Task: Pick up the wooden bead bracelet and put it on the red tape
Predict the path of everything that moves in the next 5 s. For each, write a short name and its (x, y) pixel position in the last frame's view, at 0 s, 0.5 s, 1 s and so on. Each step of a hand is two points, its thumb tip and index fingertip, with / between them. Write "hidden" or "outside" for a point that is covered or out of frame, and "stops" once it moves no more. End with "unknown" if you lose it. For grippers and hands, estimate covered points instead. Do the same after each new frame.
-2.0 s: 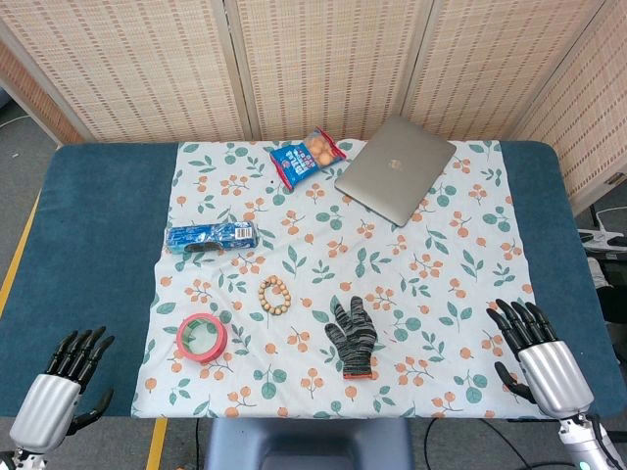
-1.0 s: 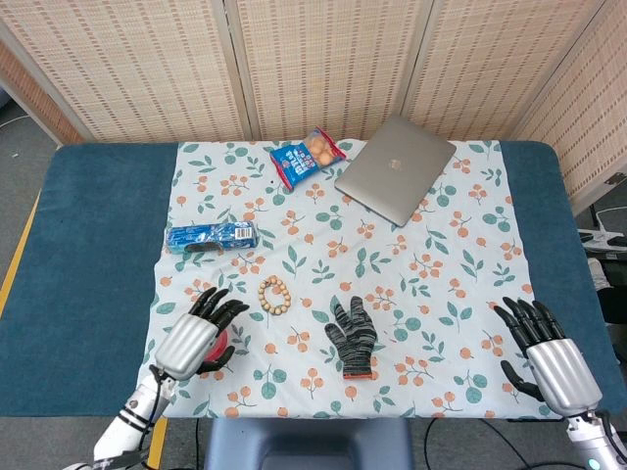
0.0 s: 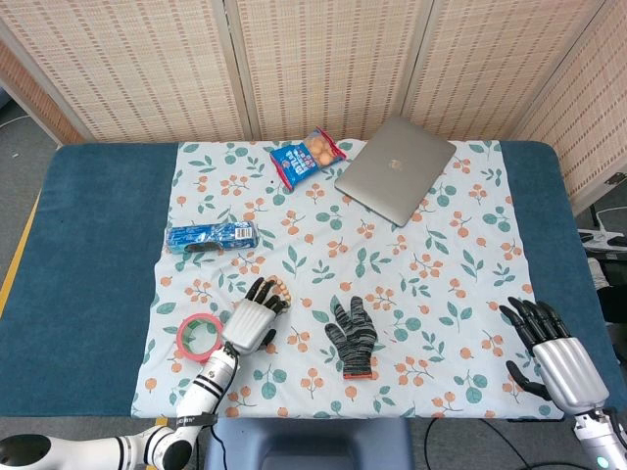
wooden bead bracelet: (274, 296) (273, 296) (270, 301) (255, 295) (231, 272) (210, 273) (227, 258) (226, 262) (231, 272) (237, 278) (238, 281)
left robot hand: (274, 330)/(287, 305) (271, 324)/(280, 303) (270, 321)/(277, 304) (264, 304)/(267, 287) (239, 272)/(236, 262) (219, 268)/(215, 263) (230, 253)/(246, 262) (229, 261)/(246, 269) (239, 270)/(252, 282) (243, 279)/(256, 289) (241, 282)/(258, 290)
right robot hand: (508, 362)/(501, 306) (511, 361)/(504, 305) (510, 361)/(503, 305) (508, 364)/(500, 307) (504, 367)/(494, 311) (503, 368)/(492, 312) (501, 369)/(490, 313) stops

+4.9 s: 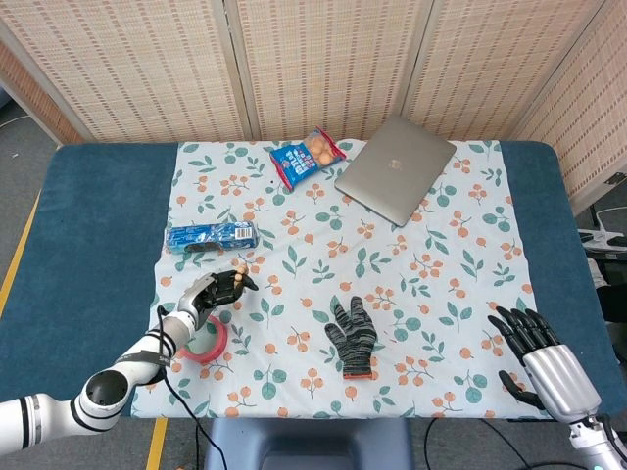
wooden bead bracelet: (238, 280) (240, 283) (241, 290) (241, 293) (238, 289) (236, 290) (234, 290) (231, 290) (232, 293) (232, 292) (235, 296)
left robot hand: (241, 281)/(258, 289) (242, 284)/(258, 293) (238, 290)/(258, 299) (237, 293)/(257, 302) (235, 292)/(254, 299) (234, 293)/(252, 299) (240, 291)/(250, 298) (240, 285)/(246, 297) (237, 287)/(246, 301) (231, 287)/(248, 301) (234, 298)/(256, 305)

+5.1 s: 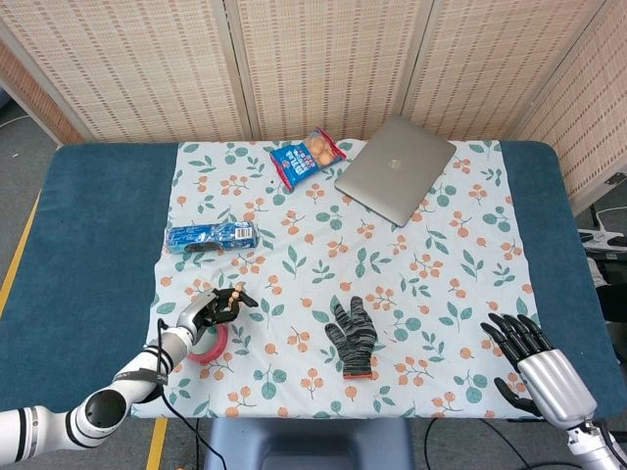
wooden bead bracelet: (236, 298) (237, 302) (235, 299) (237, 298) (233, 297) (233, 301) (234, 301) (223, 298) (236, 310) (242, 318) (252, 306)
left robot hand: (235, 301)/(258, 305) (236, 305)/(258, 310) (235, 305)/(253, 308) (242, 305)/(256, 305) (243, 297)/(255, 304) (239, 298)/(254, 307) (239, 299)/(255, 308) (228, 301)/(241, 304) (250, 330)/(243, 314) (254, 340)/(249, 322) (257, 338)/(253, 316)

